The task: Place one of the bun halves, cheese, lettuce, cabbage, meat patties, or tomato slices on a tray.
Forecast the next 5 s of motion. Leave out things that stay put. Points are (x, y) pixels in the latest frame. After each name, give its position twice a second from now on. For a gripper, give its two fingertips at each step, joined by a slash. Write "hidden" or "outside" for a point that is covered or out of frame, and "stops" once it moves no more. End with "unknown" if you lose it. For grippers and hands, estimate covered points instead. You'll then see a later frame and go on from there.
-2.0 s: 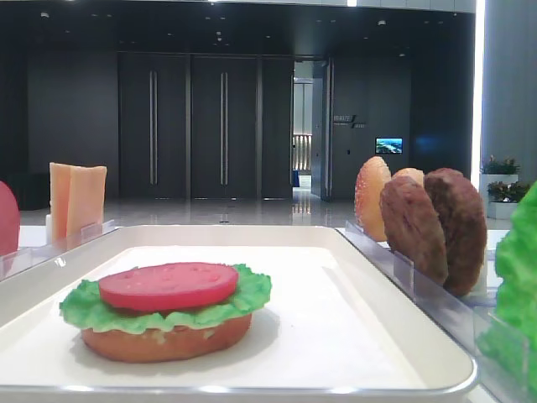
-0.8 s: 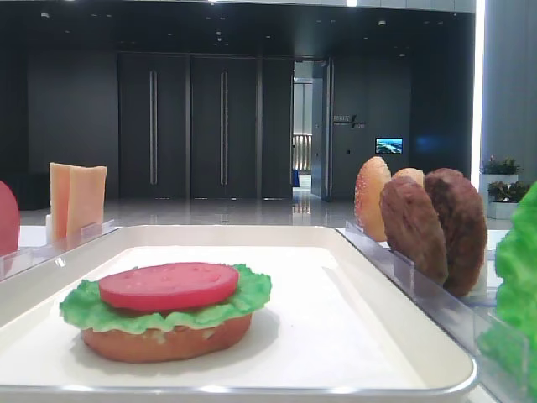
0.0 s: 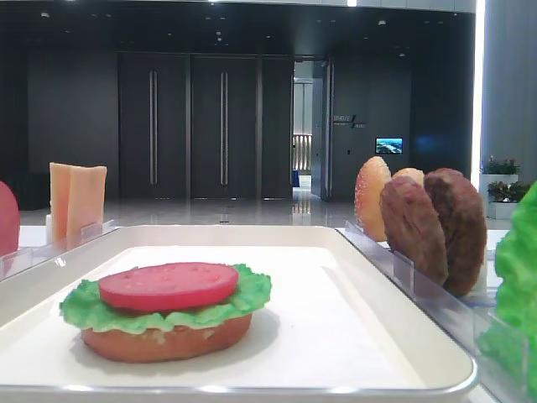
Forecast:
robot's right gripper: outside outside outside outside (486, 28)/outside (361, 4)/(451, 34) (295, 75)/(387, 102) (303, 125)/(390, 142) (323, 142)/(408, 153) (326, 143)/(410, 154) (328, 176)/(412, 183)

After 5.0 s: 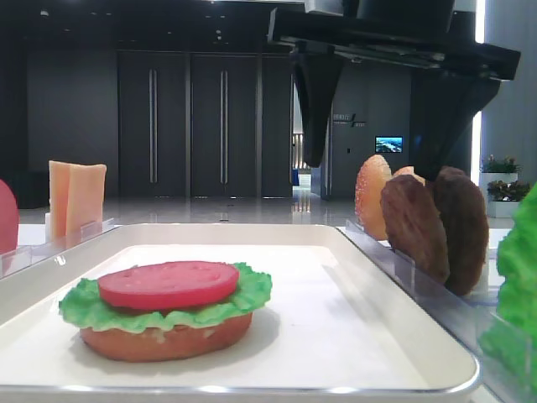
brown meat patty: (414, 231) (414, 231) (414, 229) (413, 222) (413, 214) (389, 198) (272, 145) (154, 93) (60, 61) (86, 138) (106, 192)
robot's right gripper: (328, 176)/(412, 183) (334, 198)/(417, 202) (350, 216)/(425, 214) (383, 213)/(409, 212) (389, 213)/(406, 212) (392, 165)/(409, 164) (374, 89)/(392, 93) outside (54, 2)/(72, 25) (67, 111)/(84, 129) (134, 140)/(148, 155)

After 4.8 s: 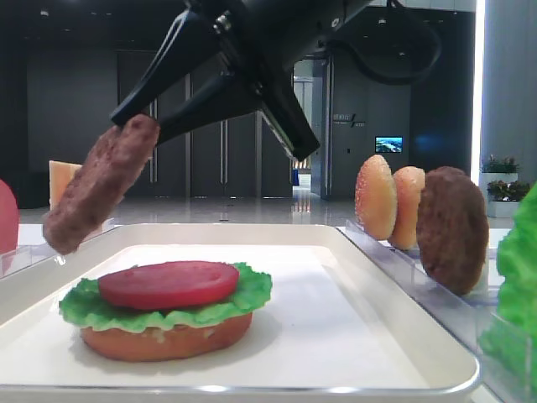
brown meat patty: (102, 184) (113, 204) (124, 223) (139, 245) (160, 269) stops
robot's right gripper: (113, 135)/(128, 151) (142, 144)/(156, 159) (144, 181)/(158, 196) (151, 192)/(165, 207) (172, 207)/(231, 251) (228, 107)/(287, 154) (449, 89)/(512, 109) outside outside stops

